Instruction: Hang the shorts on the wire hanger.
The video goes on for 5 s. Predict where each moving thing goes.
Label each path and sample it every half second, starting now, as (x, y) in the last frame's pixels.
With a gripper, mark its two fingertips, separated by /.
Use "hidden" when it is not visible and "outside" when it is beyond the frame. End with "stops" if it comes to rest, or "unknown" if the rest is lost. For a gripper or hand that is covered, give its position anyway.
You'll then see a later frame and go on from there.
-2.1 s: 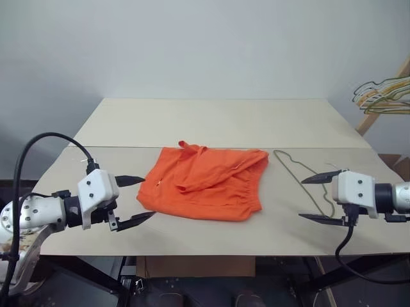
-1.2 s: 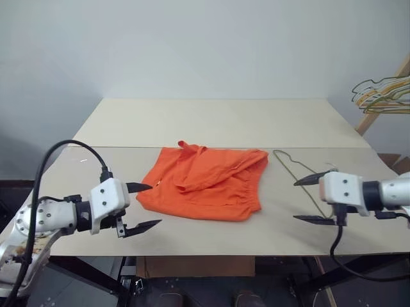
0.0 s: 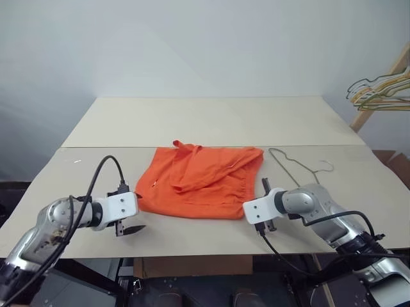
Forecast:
orange shorts: (199, 182) (199, 182) (199, 182) (195, 182) (197, 131) (194, 142) (193, 183) (193, 192) (192, 196) (189, 198) (185, 199)
green wire hanger: (304, 176) (304, 176) (302, 175) (298, 174) (297, 173) (281, 169) (289, 174) (295, 175) (295, 175) (290, 174) (286, 173)
left gripper: (143, 197)/(146, 226) (151, 185)/(153, 210) (150, 200)/(151, 203) (142, 201)/(142, 204) (150, 115)/(151, 117) (134, 157)/(135, 159) (136, 229)/(137, 232) (137, 244)/(138, 247) (156, 200)/(156, 239) (188, 179)/(194, 215) (195, 175)/(203, 211)
right gripper: (250, 204)/(251, 207) (250, 204)/(251, 207) (250, 205)/(250, 208) (249, 191)/(249, 195) (245, 107)/(245, 110) (247, 148)/(247, 151) (249, 203)/(250, 205) (253, 213)/(255, 216) (281, 166)/(276, 193) (293, 165)/(279, 179) (284, 182)/(277, 189)

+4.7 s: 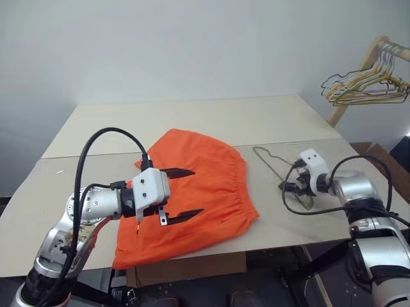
green wire hanger: (288, 173) (284, 172) (275, 152) (244, 122) (213, 105) (207, 109) (196, 108) (180, 104) (183, 107) stops
left gripper: (196, 173)/(204, 209) (195, 177)/(202, 213) (195, 155)/(212, 179) (195, 126)/(217, 134) (200, 108)/(212, 106) (205, 106)/(208, 106) (192, 108)/(195, 109) (170, 109)/(173, 111) (173, 111)/(177, 113) (177, 113)/(180, 114) (177, 109)/(180, 110)
right gripper: (291, 173)/(278, 185) (279, 189)/(277, 191) (276, 172)/(274, 174) (254, 153)/(253, 155) (228, 147)/(227, 149) (222, 151)/(221, 154) (238, 157)/(237, 169) (258, 166)/(259, 186) (241, 172)/(243, 190) (225, 178)/(226, 193) (222, 183)/(222, 187)

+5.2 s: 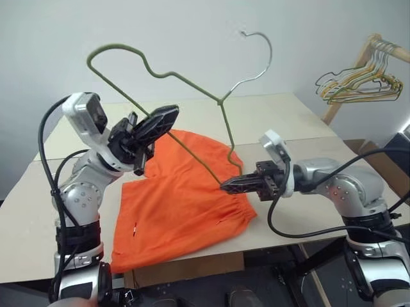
orange shorts: (184, 200) (184, 200) (184, 200) (184, 200) (181, 201) (180, 201) (179, 200) (188, 196) (194, 191) (189, 191) (182, 197)
green wire hanger: (184, 106) (247, 115) (297, 181) (288, 201) (281, 203) (269, 196) (257, 188) (259, 175) (259, 155) (245, 147) (228, 148)
left gripper: (176, 106)/(179, 107) (185, 180)/(195, 205) (187, 187)/(192, 218) (186, 189)/(191, 220) (186, 189)/(191, 220) (187, 189)/(192, 220) (189, 190)/(193, 221) (189, 189)/(194, 221) (192, 174)/(198, 205) (187, 121)/(195, 151) (193, 123)/(194, 152)
right gripper: (220, 185)/(220, 187) (259, 182)/(258, 184) (309, 232)/(309, 234) (301, 244)/(301, 247) (299, 253)/(299, 256) (287, 240)/(287, 243) (275, 227)/(275, 230) (270, 210)/(270, 212) (274, 197)/(274, 199) (271, 187)/(271, 189) (261, 181)/(261, 183)

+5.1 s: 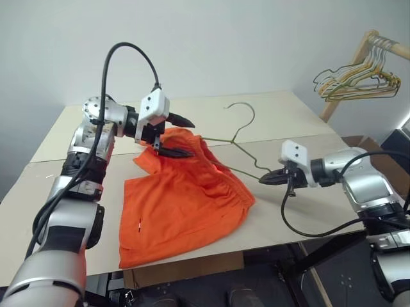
orange shorts: (181, 198) (179, 203) (177, 202) (175, 201) (173, 201) (172, 201) (180, 207) (185, 207) (192, 206) (199, 206) (201, 206)
green wire hanger: (224, 148) (219, 156) (211, 157) (203, 158) (200, 154) (200, 154) (192, 161) (193, 157) (196, 166) (201, 169) (204, 166)
left gripper: (195, 127)/(194, 155) (192, 148)/(190, 162) (179, 148)/(183, 159) (170, 147)/(175, 158) (167, 144)/(173, 155) (166, 145)/(172, 157) (156, 151)/(163, 162) (157, 149)/(165, 161) (160, 154)/(165, 165) (166, 155)/(170, 165) (174, 149)/(177, 159)
right gripper: (259, 180)/(259, 182) (254, 184)/(254, 186) (269, 177)/(265, 184) (276, 175)/(268, 186) (240, 196)/(233, 205) (232, 200)/(231, 202) (247, 196)/(247, 199) (252, 192)/(252, 194) (258, 183)/(258, 186) (259, 174)/(259, 176) (250, 167)/(250, 180)

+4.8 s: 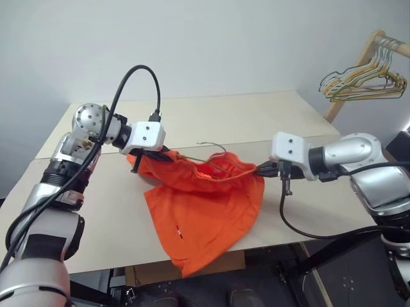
orange shorts: (201, 206) (202, 205) (201, 206) (199, 207) (197, 207) (197, 206) (198, 206) (205, 204) (230, 190) (275, 185) (340, 168)
green wire hanger: (202, 169) (208, 162) (205, 165) (202, 168) (199, 172) (199, 170) (199, 168) (208, 163) (248, 141) (292, 139) hidden
left gripper: (172, 152)/(174, 161) (177, 146)/(180, 156) (176, 149)/(178, 159) (174, 151)/(176, 161) (172, 153)/(173, 163) (170, 152)/(173, 161) (174, 149)/(175, 163) (161, 137)/(163, 163) (164, 115)/(172, 144) (172, 111)/(182, 139) (182, 108)/(194, 137)
right gripper: (253, 170)/(253, 173) (246, 162)/(245, 190) (244, 167)/(241, 188) (241, 171)/(237, 185) (237, 177)/(234, 182) (236, 176)/(233, 180) (236, 176)/(234, 180) (247, 175)/(245, 179) (277, 161)/(276, 165) (312, 163)/(311, 166) outside

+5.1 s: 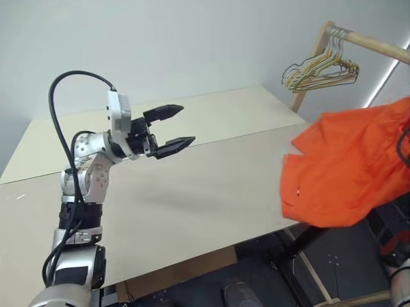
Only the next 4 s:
orange shorts: (354, 164) (365, 161) (366, 168) (366, 168) (364, 169) (361, 171) (368, 175) (378, 188) (385, 199)
left gripper: (184, 107)/(196, 137) (188, 113)/(202, 143) (188, 117)/(201, 148) (190, 117)/(202, 150) (191, 117)/(202, 151) (185, 119)/(197, 152) (161, 134)/(175, 164) (150, 156)/(165, 184) (142, 173)/(158, 198)
right gripper: outside outside outside outside outside (379, 63)/(362, 81) (299, 103)/(273, 128) (276, 129)/(258, 154) (259, 150)/(245, 175)

